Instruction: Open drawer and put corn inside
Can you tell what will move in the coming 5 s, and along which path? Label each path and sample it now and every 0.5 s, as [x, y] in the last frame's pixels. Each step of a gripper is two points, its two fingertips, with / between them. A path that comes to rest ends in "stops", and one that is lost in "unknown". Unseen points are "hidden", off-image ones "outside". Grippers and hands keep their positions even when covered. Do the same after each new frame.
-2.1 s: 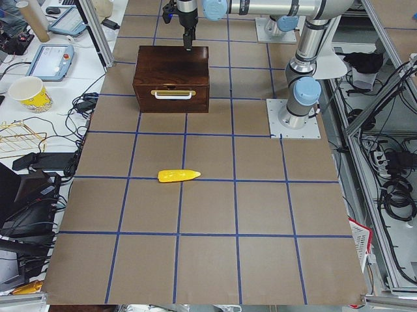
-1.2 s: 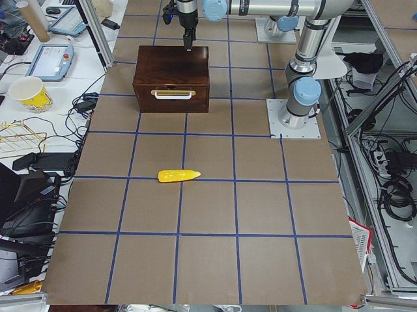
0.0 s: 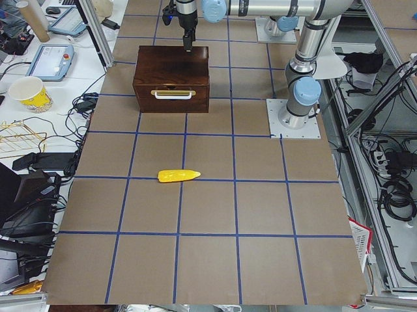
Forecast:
robot's left gripper: [190, 55]/[193, 42] [188, 59]/[190, 46] [185, 72]/[184, 57] [178, 90]/[178, 74] [173, 106]/[175, 88] [173, 114]/[175, 96] [171, 113]/[173, 96] [170, 114]/[172, 96] stops

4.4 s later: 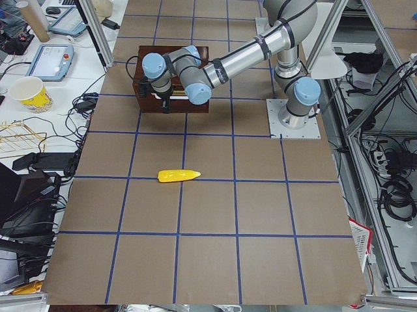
wooden drawer with white handle: [172, 84] [172, 84] [172, 84] [172, 84] [172, 86] [172, 88] [172, 92] [171, 96] [171, 99] [171, 101] [170, 104]
robot's left gripper: [169, 111]/[170, 93] [168, 111]/[170, 94] [168, 113]/[171, 96] [168, 113]/[171, 96] [167, 116]/[170, 99] [167, 118]/[170, 101] [167, 121]/[170, 104] [166, 127]/[170, 109] [166, 131]/[170, 113] [164, 132]/[168, 114] [164, 136]/[168, 118]

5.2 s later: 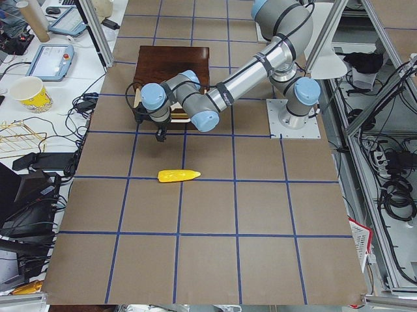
yellow corn cob: [178, 175] [178, 175] [178, 175] [178, 175] [178, 175] [178, 176] [177, 176] [177, 176] [170, 165] [162, 149] [157, 118]
robot's left gripper: [164, 139]/[168, 121] [163, 141]/[167, 123] [163, 140]/[168, 122] [167, 156]/[170, 137] [174, 169]/[174, 150] [174, 180]/[173, 162] [173, 184]/[172, 166] [172, 181]/[172, 172] [167, 176]/[167, 171] [155, 152]/[156, 147] [149, 116]/[150, 112]

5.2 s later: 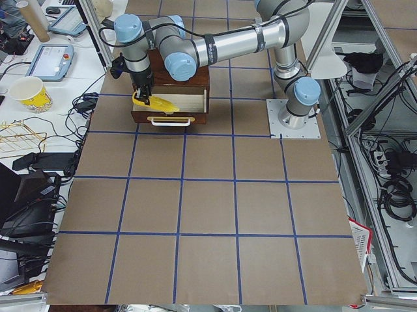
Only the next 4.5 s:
yellow corn cob: [155, 103] [159, 100] [164, 97] [169, 101] [170, 103] stops
robot's left gripper: [148, 106]/[150, 102] [153, 98]/[155, 94] [159, 100]/[160, 96] [164, 105]/[165, 101] [164, 108]/[165, 99] [162, 108]/[165, 92] [158, 96]/[161, 80] [161, 75]/[164, 60] [171, 61]/[174, 47] [180, 57]/[182, 44]

